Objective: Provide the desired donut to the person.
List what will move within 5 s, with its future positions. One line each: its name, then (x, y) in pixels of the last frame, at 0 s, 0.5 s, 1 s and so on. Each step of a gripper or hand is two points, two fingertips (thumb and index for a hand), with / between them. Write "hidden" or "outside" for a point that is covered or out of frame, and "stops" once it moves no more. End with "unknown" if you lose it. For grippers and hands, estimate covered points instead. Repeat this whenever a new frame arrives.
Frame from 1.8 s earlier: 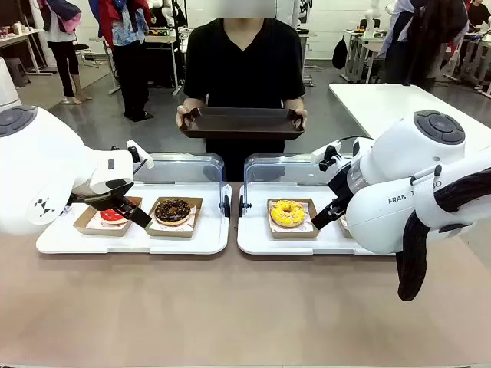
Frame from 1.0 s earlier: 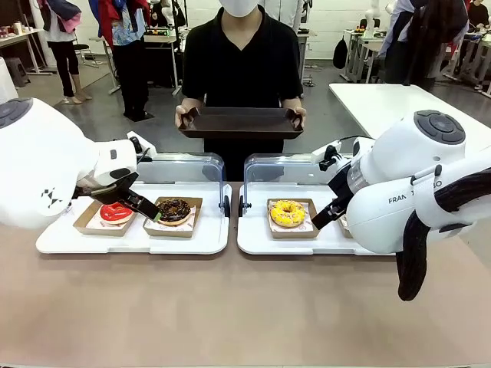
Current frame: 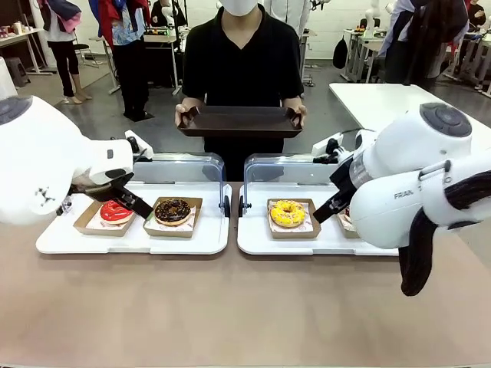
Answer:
human hand on the right: (296, 109)/(300, 124) (297, 108)/(301, 123) (298, 108)/(302, 123) (297, 109)/(302, 123) (296, 109)/(302, 123) (297, 108)/(301, 122) (296, 108)/(300, 122) (297, 108)/(301, 123) (296, 109)/(300, 123) (295, 110)/(299, 125) (316, 98)/(325, 107)
robot's left gripper: (147, 217)/(122, 201) (106, 185)/(79, 162) (83, 158)/(53, 132) (87, 163)/(59, 138) (67, 147)/(64, 132) (15, 118)/(16, 108) outside outside outside stops
robot's right gripper: (342, 201)/(316, 219) (391, 152)/(359, 176) (412, 141)/(378, 170) (411, 143)/(378, 172) (403, 144)/(394, 167) (433, 120)/(433, 137) (461, 123)/(470, 137) (481, 130)/(487, 145) stops

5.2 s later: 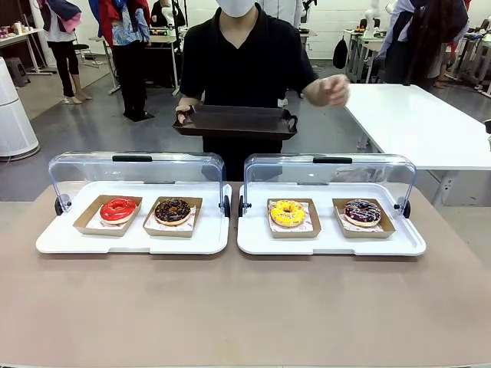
dark serving tray with handles: (236, 123) (232, 117) (228, 118) (223, 119) (221, 121) (222, 121) (228, 121) (233, 121) (236, 121) stops
human hand on the left: (188, 109)/(181, 122) (186, 107)/(179, 120) (181, 107)/(174, 121) (175, 108)/(168, 123) (174, 109)/(167, 124) (176, 110)/(169, 124) (181, 109)/(174, 123) (186, 108)/(179, 122) (189, 108)/(182, 122) stops
human hand on the right: (330, 90)/(342, 95) (352, 123)/(362, 146) (357, 123)/(365, 146) (356, 123)/(365, 146) (355, 121)/(364, 144) (356, 120)/(364, 144) (361, 120)/(370, 144) stops
robot's right gripper: (484, 130)/(487, 146) (484, 130)/(488, 146) (484, 130)/(488, 146) (484, 130)/(488, 146) (484, 130)/(488, 146) (484, 130)/(488, 146) (477, 129)/(481, 149) (440, 145)/(449, 175) (408, 171)/(421, 202) (404, 189)/(418, 218) (401, 190)/(416, 220)

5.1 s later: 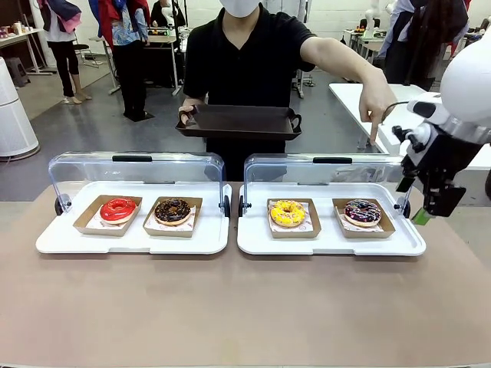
robot's right gripper: (399, 195)/(414, 224) (383, 222)/(395, 250) (382, 228)/(392, 253) (381, 228)/(391, 254) (378, 225)/(388, 249) (366, 226)/(377, 248) (352, 224)/(362, 245) (347, 221)/(356, 243) (343, 223)/(352, 245) (346, 224)/(354, 246) (346, 235)/(348, 240)

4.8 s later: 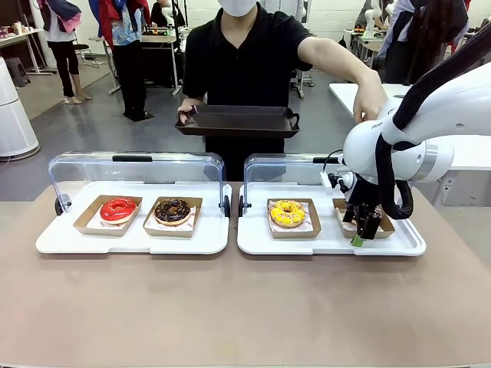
white-drizzled chocolate donut in a cardboard box: (363, 217) (361, 217) (357, 215) (361, 217) (387, 221) (392, 182) (396, 143) (399, 119) stops
dark serving tray with handles: (237, 122) (238, 122) (239, 122) (237, 122) (239, 123) (242, 122) (245, 121) (243, 118) (236, 123) (232, 137) (234, 136)
human hand on the left: (190, 108)/(183, 122) (191, 107)/(184, 121) (192, 108)/(185, 122) (191, 108)/(183, 122) (192, 109)/(184, 123) (193, 109)/(185, 122) (194, 108)/(186, 121) (188, 106)/(181, 119) (173, 109)/(167, 124) (162, 120)/(156, 138) (163, 120)/(158, 138)
human hand on the right: (358, 123)/(366, 146) (358, 123)/(366, 146) (358, 123)/(366, 146) (351, 103)/(347, 114) (308, 112)/(309, 136) (304, 112)/(308, 132) (301, 111)/(306, 127) (298, 108)/(305, 122) (298, 111)/(307, 127) (298, 123)/(308, 142) (302, 120)/(311, 141)
robot's right gripper: (346, 228)/(352, 245) (345, 232)/(348, 241) (346, 236)/(346, 236) (348, 234)/(348, 235) (372, 236)/(372, 236) (414, 182)/(414, 182) (393, 131)/(393, 131) (381, 127)/(381, 127) stops

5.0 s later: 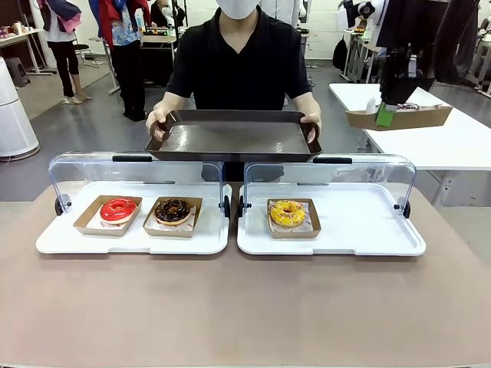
white-drizzled chocolate donut in a cardboard box: (399, 117) (334, 71) (309, 85) (288, 96) (287, 99) (281, 113) (285, 124) (286, 128) (286, 130) (283, 133) (280, 135)
robot's right gripper: (380, 125)/(381, 125) (308, 78)/(308, 78) (267, 96)/(267, 96) (264, 100)/(263, 100) (262, 100)/(262, 101) (257, 119)/(257, 119) (261, 130)/(261, 131) (262, 133)/(262, 133) (264, 133)/(261, 137) (267, 123)/(255, 136) (267, 123)/(255, 136)

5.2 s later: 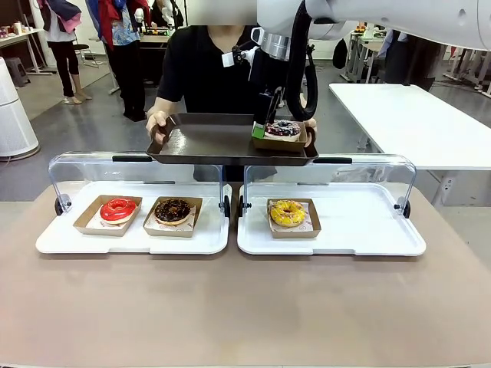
white-drizzled chocolate donut in a cardboard box: (279, 135) (276, 133) (276, 122) (276, 115) (276, 113) (280, 114) (282, 116) stops
dark serving tray with handles: (232, 140) (229, 140) (230, 129) (235, 122) (240, 117) (245, 118) (247, 120) stops
human hand on the left: (164, 124)/(159, 142) (162, 123)/(156, 141) (163, 115)/(159, 131) (172, 109)/(167, 124) (183, 105)/(178, 120) (189, 106)/(183, 120) (191, 108)/(185, 123) (192, 109)/(186, 123) (193, 109)/(188, 123) (190, 107)/(188, 122) (181, 100)/(186, 120)
human hand on the right: (305, 123)/(308, 144) (302, 122)/(305, 143) (300, 111)/(305, 130) (297, 104)/(303, 121) (295, 103)/(300, 119) (295, 103)/(303, 120) (296, 105)/(305, 122) (297, 106)/(305, 122) stops
robot's right gripper: (267, 124)/(256, 138) (289, 115)/(283, 129) (376, 136)/(384, 154) (402, 159)/(411, 181) (402, 160)/(410, 182) (401, 160)/(410, 182) (403, 159)/(411, 180) (430, 140)/(449, 158) (468, 152)/outside (473, 144)/outside (472, 142)/outside

